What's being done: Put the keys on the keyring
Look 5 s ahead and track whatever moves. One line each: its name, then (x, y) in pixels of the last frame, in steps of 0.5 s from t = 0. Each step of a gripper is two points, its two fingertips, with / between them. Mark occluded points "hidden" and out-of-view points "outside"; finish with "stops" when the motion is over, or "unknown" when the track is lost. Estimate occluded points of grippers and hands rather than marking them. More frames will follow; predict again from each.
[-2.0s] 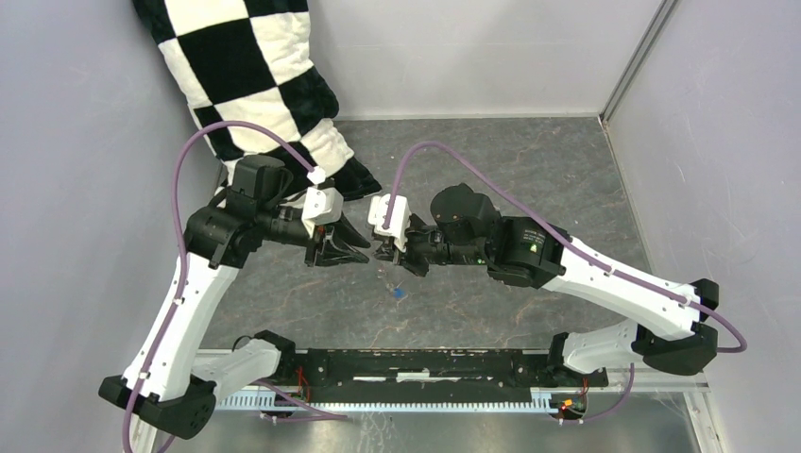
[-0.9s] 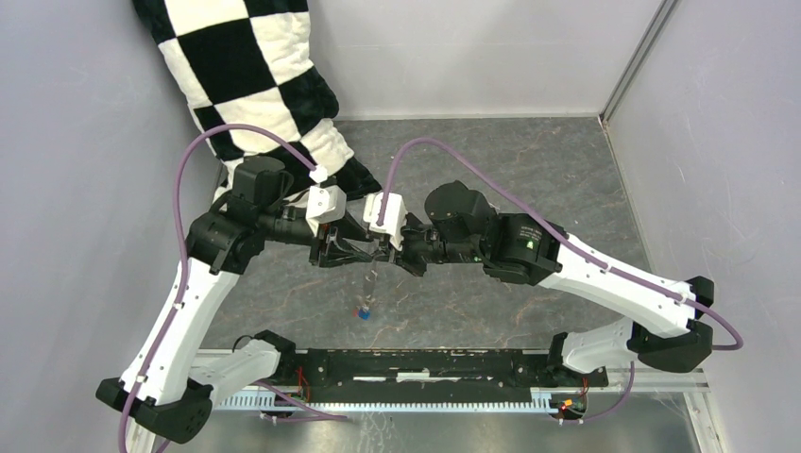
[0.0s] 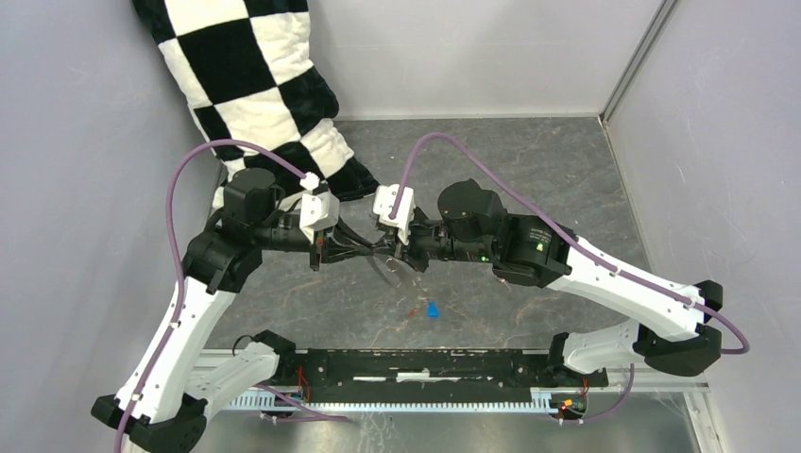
large metal keyring plate: (394, 275) (368, 267) (391, 272) (379, 276) (368, 283) (377, 277) (379, 275) stops
blue-tagged key: (432, 309) (356, 272) (420, 294) (368, 314) hidden (374, 245) stops
red-tagged key: (413, 312) (346, 267) (395, 297) (393, 311) (370, 297) (359, 298) stops
robot's left gripper: (374, 250)/(374, 250) (376, 251)/(376, 251) (377, 252)/(377, 252) (365, 256)/(365, 256) (363, 260)/(363, 260) (373, 261)/(373, 261) (349, 222)/(353, 230) (344, 230)/(349, 241) stops
robot's right gripper: (374, 248)/(374, 248) (375, 258)/(377, 247) (408, 253)/(417, 224) (402, 260)/(413, 233) (399, 258)/(410, 232) (404, 261)/(420, 237) (412, 258)/(432, 246) (412, 248)/(425, 234) (407, 252)/(411, 241) (403, 249)/(405, 239) (404, 246)/(404, 246)

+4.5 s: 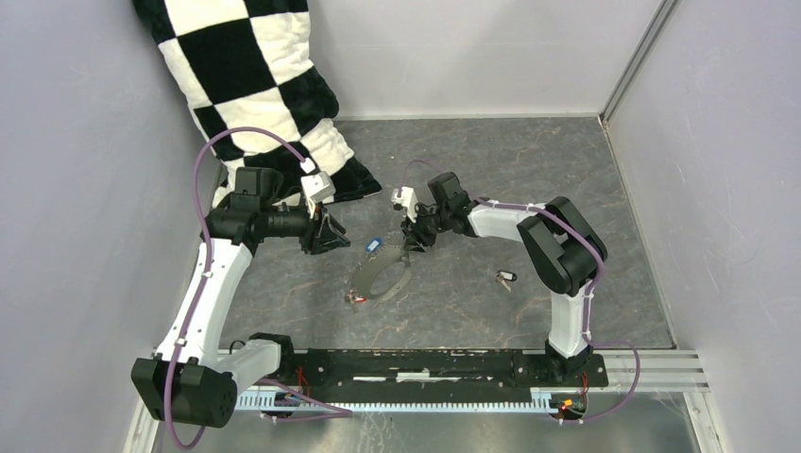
large metal keyring plate: (379, 275) (381, 271) (384, 267) (387, 266) (377, 294) (398, 291) (381, 282) (350, 293) (380, 300) (368, 288) (361, 303)
blue-tagged key: (374, 245) (373, 246) (372, 246) (382, 262) (378, 304) hidden hidden (352, 282) (380, 298) hidden (334, 290)
red-tagged key: (355, 299) (357, 298) (359, 297) (372, 298) (354, 333) (446, 308) hidden (314, 319) (406, 332) (382, 299) (337, 317)
robot's left gripper: (346, 233)/(350, 242) (346, 230)/(349, 240) (346, 230)/(349, 239) (361, 242)/(362, 255) (367, 251)/(365, 273) (366, 265)/(364, 281) (366, 265)/(364, 280) (363, 276)/(363, 276) stops
robot's right gripper: (403, 249)/(405, 239) (404, 246)/(404, 246) (405, 237)/(405, 237) (388, 240)/(388, 240) (379, 267)/(379, 267) (373, 271)/(373, 271) (368, 272)/(368, 272) (363, 273)/(363, 273) (358, 273)/(358, 273) (357, 273)/(357, 270) (359, 275)/(360, 261)

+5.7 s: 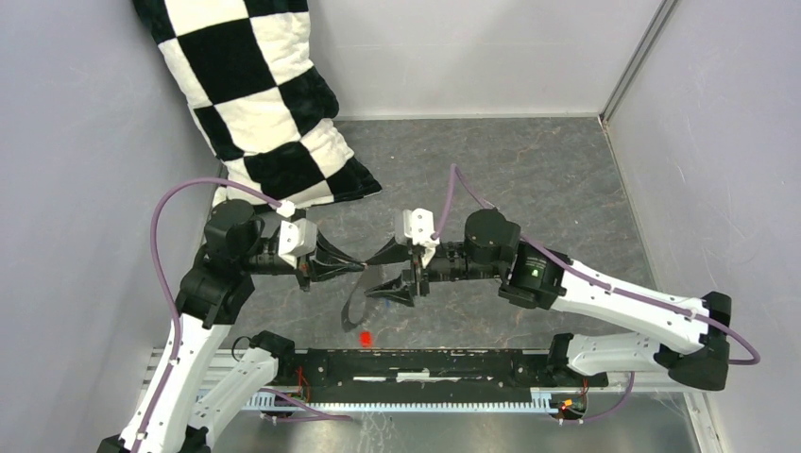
large metal keyring plate: (362, 298) (365, 280) (360, 309) (374, 307) (380, 295) (363, 288) (359, 301) (358, 304) (362, 305) (377, 303) (386, 290)
blue-tagged key: (389, 302) hidden hidden (394, 295) (402, 268) hidden (364, 297) (357, 293) (360, 289) (399, 290) hidden
red-tagged key: (365, 338) (389, 283) hidden (398, 350) hidden (358, 306) (345, 331) (345, 330) (355, 326) (398, 321) (432, 294)
robot's right gripper: (365, 291)/(366, 263) (390, 277)/(393, 252) (376, 281)/(377, 266) (368, 278)/(369, 267) (365, 277)/(367, 255) (371, 270)/(372, 256) (368, 271)/(369, 260) (362, 269)/(363, 261) (361, 266)/(361, 266) (374, 272)/(374, 272) (382, 259)/(382, 259)

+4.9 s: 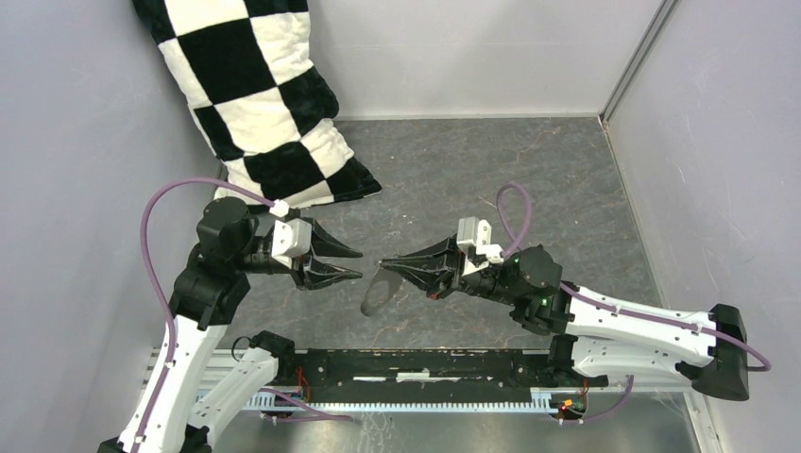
large metal keyring plate: (380, 290) (385, 286) (382, 282) (373, 295) (366, 298) (377, 291) (379, 286) (382, 287) (385, 287) (378, 284) (376, 287)
blue-tagged key: hidden hidden (380, 279) (373, 278) (363, 290) (376, 278) (374, 275) hidden hidden hidden (353, 288)
red-tagged key: (433, 295) (421, 303) (408, 314) (420, 297) (361, 329) hidden hidden hidden (394, 313) (380, 308) (379, 306)
robot's right gripper: (381, 261)/(381, 261) (377, 261)/(377, 261) (373, 260)/(373, 260) (371, 260)/(371, 260) (369, 261)/(369, 261) (374, 258)/(374, 258) (373, 260)/(373, 260) (370, 262)/(370, 262) (363, 260)/(367, 245) (370, 268)/(372, 255) (367, 264)/(368, 251)

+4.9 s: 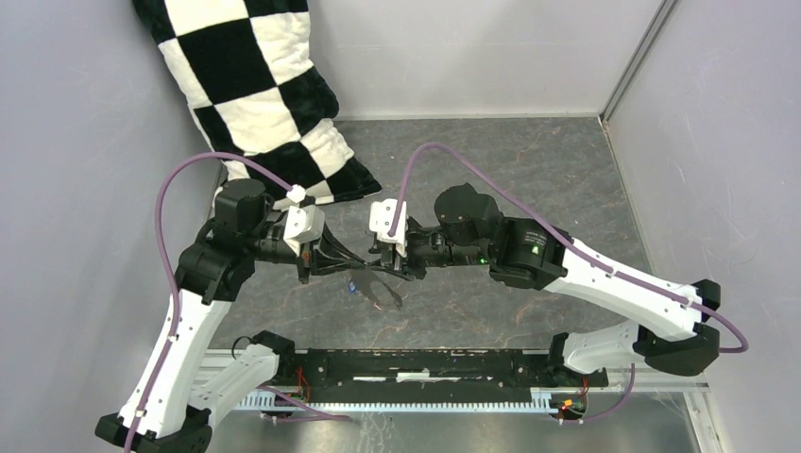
large metal keyring plate: (376, 287) (378, 288) (379, 289) (382, 290) (389, 289) (382, 281) (377, 287) (377, 283) (381, 262) (382, 253) (374, 250)
blue-tagged key: (353, 288) (357, 289) (365, 288) (372, 287) (374, 282) (378, 268) hidden hidden (370, 259) hidden hidden
red-tagged key: (378, 305) (383, 313) (385, 316) (387, 318) (388, 316) (389, 305) (386, 314) (382, 314) (389, 299) hidden (384, 262)
robot's left gripper: (365, 265)/(365, 265) (365, 267)/(365, 267) (364, 268)/(364, 268) (364, 249)/(364, 270) (367, 259)/(366, 268) (370, 252)/(369, 265) (370, 257)/(368, 265) (370, 256)/(367, 272) (360, 230)/(365, 250) (355, 224)/(366, 248) (357, 235)/(369, 263)
robot's right gripper: (368, 265)/(369, 252) (366, 262)/(366, 262) (366, 264)/(366, 264) (384, 268)/(384, 268) (388, 258)/(388, 258) (378, 257)/(378, 257) (371, 260)/(371, 260) (369, 259)/(369, 259) (375, 231)/(375, 231) (375, 210)/(375, 210) (377, 208)/(377, 208)

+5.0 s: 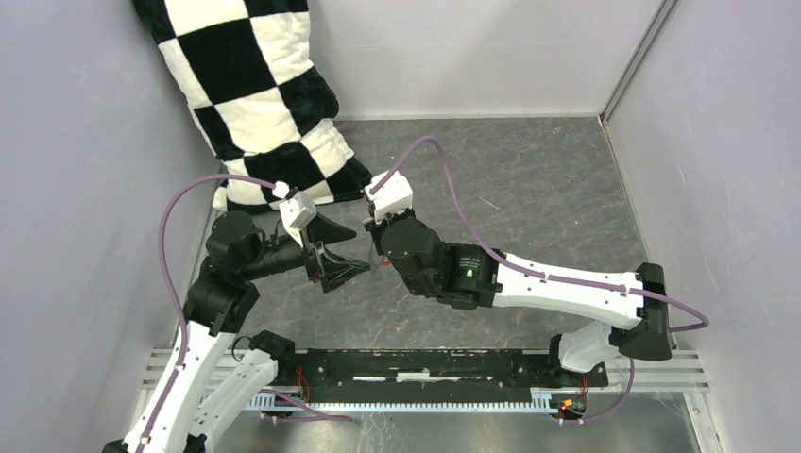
large metal keyring plate: (373, 250) (373, 250) (373, 251) (372, 254) (366, 254) (361, 265) (359, 265) (370, 253) stops
red-tagged key: (384, 262) hidden hidden (386, 284) hidden (333, 260) (329, 293) (357, 282) (354, 298) hidden hidden
robot's left gripper: (357, 234)/(370, 263) (356, 233)/(369, 256) (357, 230)/(366, 244) (357, 237)/(357, 237) (354, 248)/(354, 248) (354, 264)/(354, 264) (361, 262)/(361, 262) (371, 232)/(371, 232) stops
robot's right gripper: (377, 208)/(377, 208) (372, 213)/(372, 213) (372, 214)/(372, 214) (372, 217)/(372, 217) (382, 224)/(382, 224) (387, 238)/(387, 238) (407, 238)/(422, 224) (394, 267)/(407, 234) (389, 256)/(399, 238) (387, 245)/(396, 231) (383, 235)/(390, 227)

